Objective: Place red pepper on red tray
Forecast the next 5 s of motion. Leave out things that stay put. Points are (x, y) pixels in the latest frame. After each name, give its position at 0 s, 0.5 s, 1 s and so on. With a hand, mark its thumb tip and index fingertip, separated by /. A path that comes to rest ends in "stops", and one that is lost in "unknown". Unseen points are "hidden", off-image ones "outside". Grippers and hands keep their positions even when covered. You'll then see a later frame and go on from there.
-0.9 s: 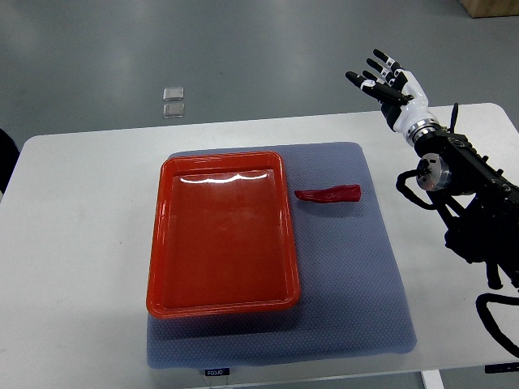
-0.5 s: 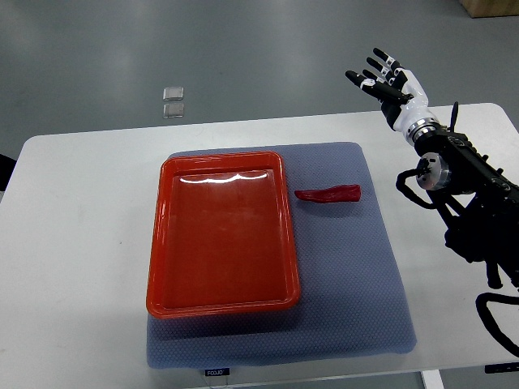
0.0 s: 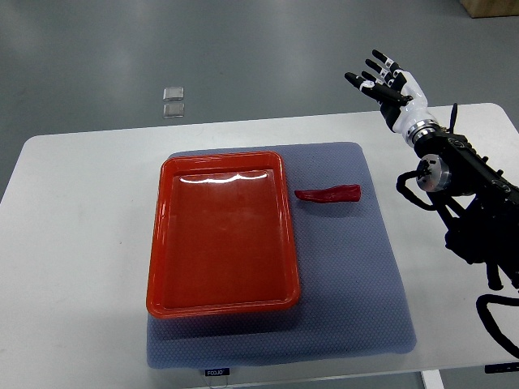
red pepper: (328, 194) (328, 194) (328, 194) (328, 194) (328, 194) (328, 194) (328, 194) (328, 194) (330, 190) (331, 184) (281, 179)
white and black robot hand: (346, 75)/(374, 52) (349, 75)/(377, 51) (348, 79)/(374, 49) (326, 96)/(343, 49) (325, 168)/(307, 118) (337, 199)/(304, 154) (344, 207)/(308, 168) (343, 208)/(314, 180) (342, 202)/(320, 180) (341, 194)/(325, 178) (291, 189)/(275, 173)

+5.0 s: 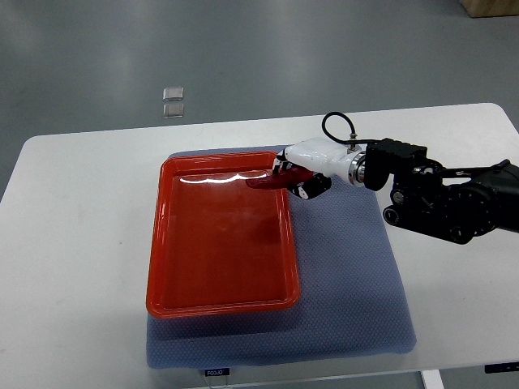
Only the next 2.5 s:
red pepper: (281, 179) (206, 217) (210, 235) stops
white and black robot hand: (290, 189)/(274, 173) (221, 222)/(203, 208) (225, 236)/(185, 195) (275, 162)/(270, 115) (316, 113)/(334, 80) (329, 101)/(351, 75)

